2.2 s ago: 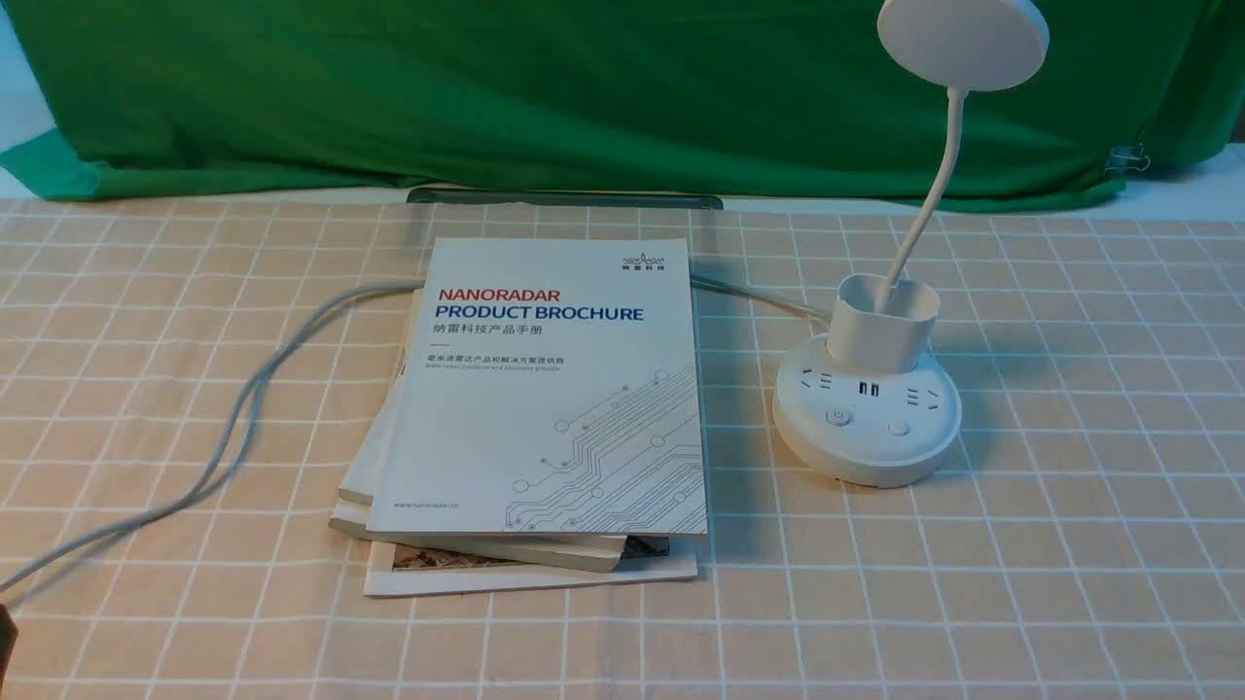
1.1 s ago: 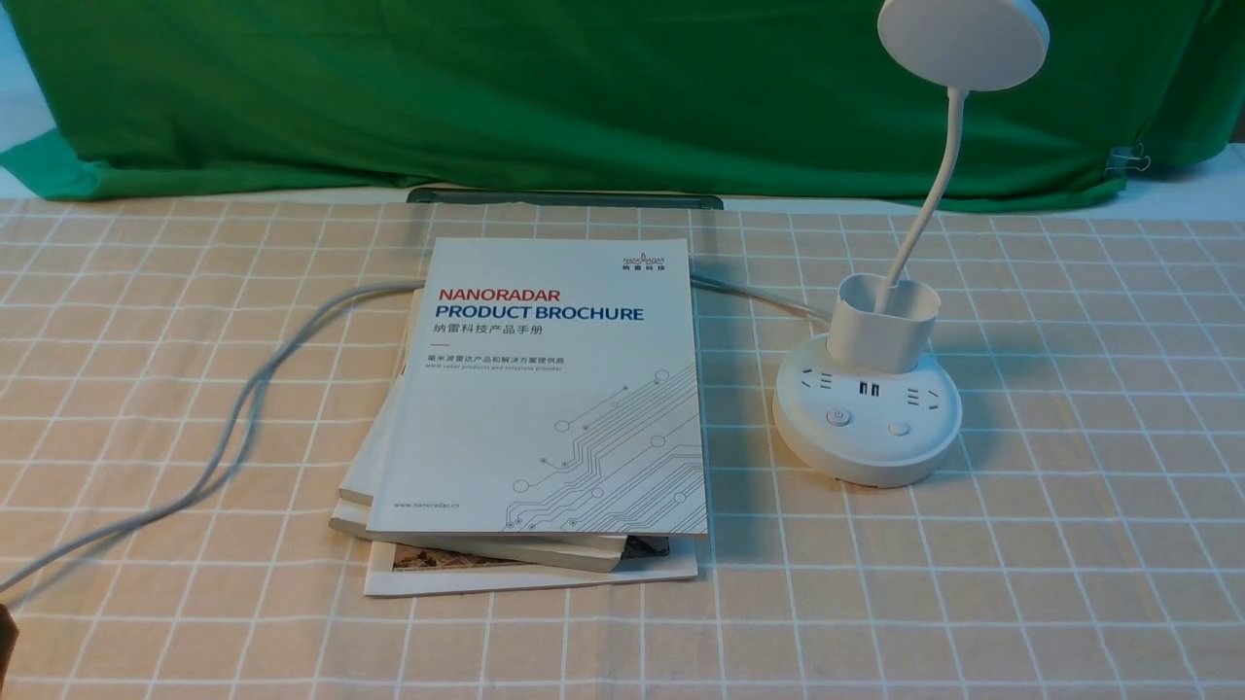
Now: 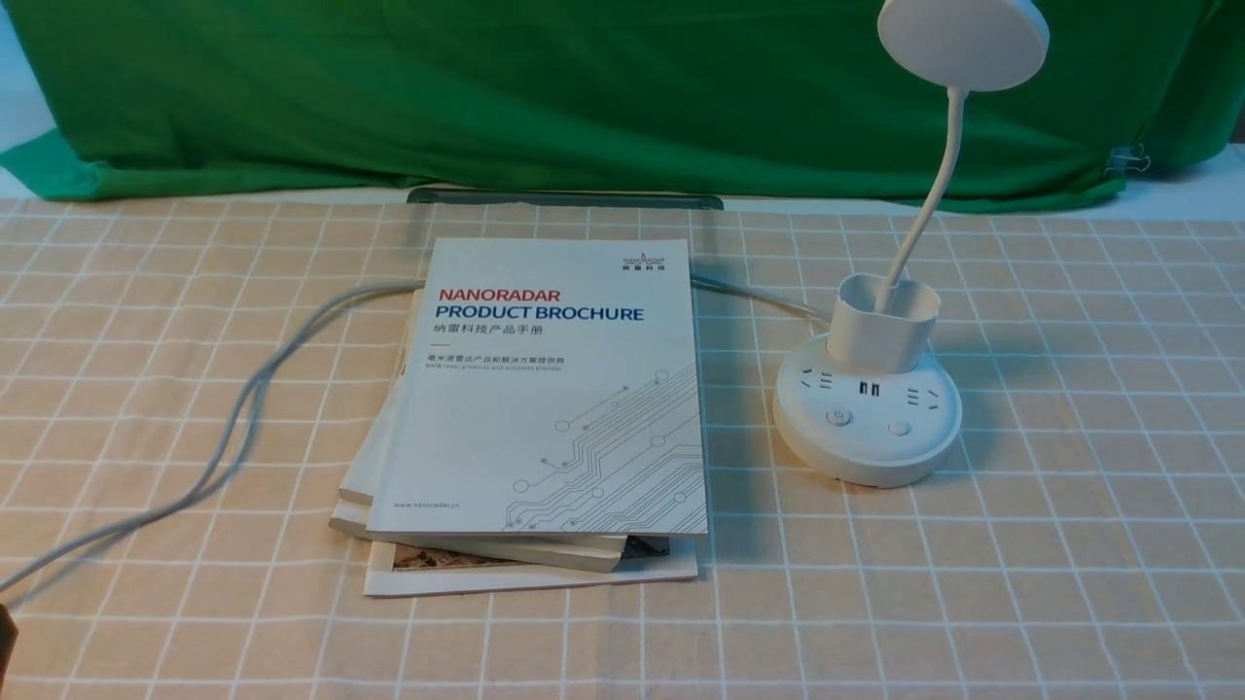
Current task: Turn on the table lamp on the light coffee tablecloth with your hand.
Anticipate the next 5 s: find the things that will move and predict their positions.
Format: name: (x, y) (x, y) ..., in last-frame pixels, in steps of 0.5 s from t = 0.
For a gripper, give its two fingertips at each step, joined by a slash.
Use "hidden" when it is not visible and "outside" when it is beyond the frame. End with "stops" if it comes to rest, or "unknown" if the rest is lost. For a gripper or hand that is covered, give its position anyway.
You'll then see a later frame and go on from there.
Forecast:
robot's right gripper: outside outside (1035, 426)/(1038, 423) (928, 426)/(931, 424) (907, 406)/(910, 404) (900, 421)/(903, 419) (900, 420)/(903, 418) (898, 433)/(901, 431) (898, 446)/(901, 444) stops

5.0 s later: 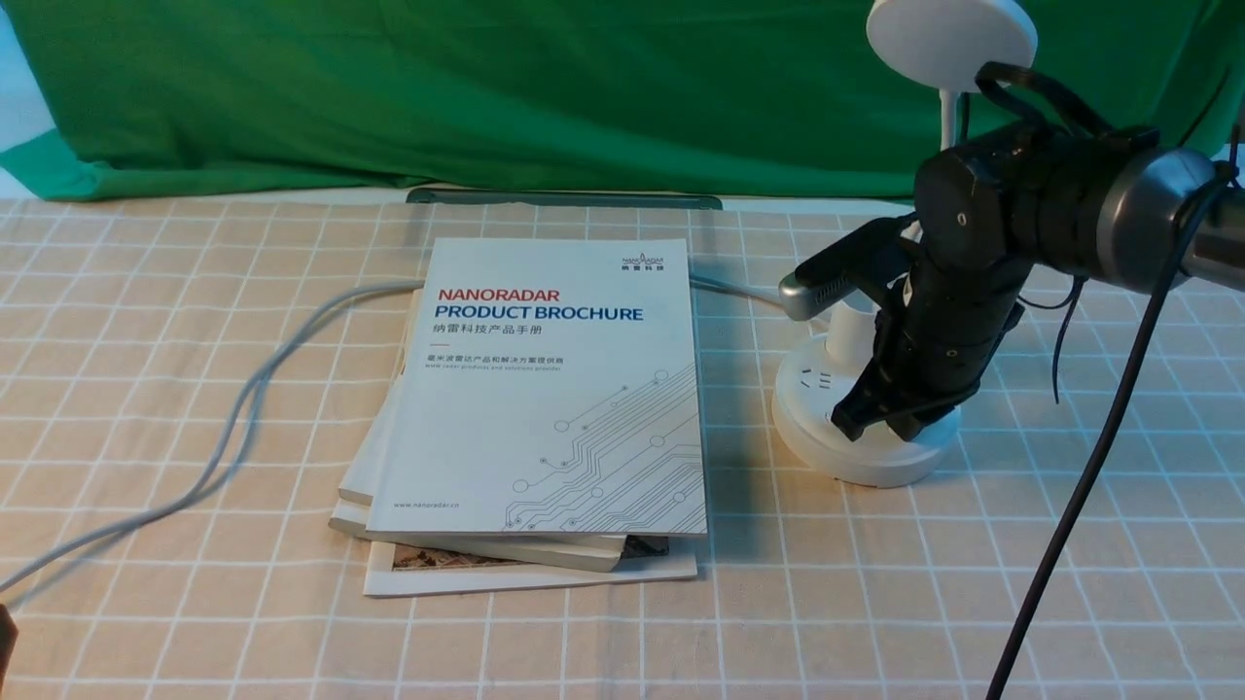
robot's right gripper: (897, 443)/(901, 441) (981, 323)/(985, 321) outside outside outside outside outside outside outside outside outside

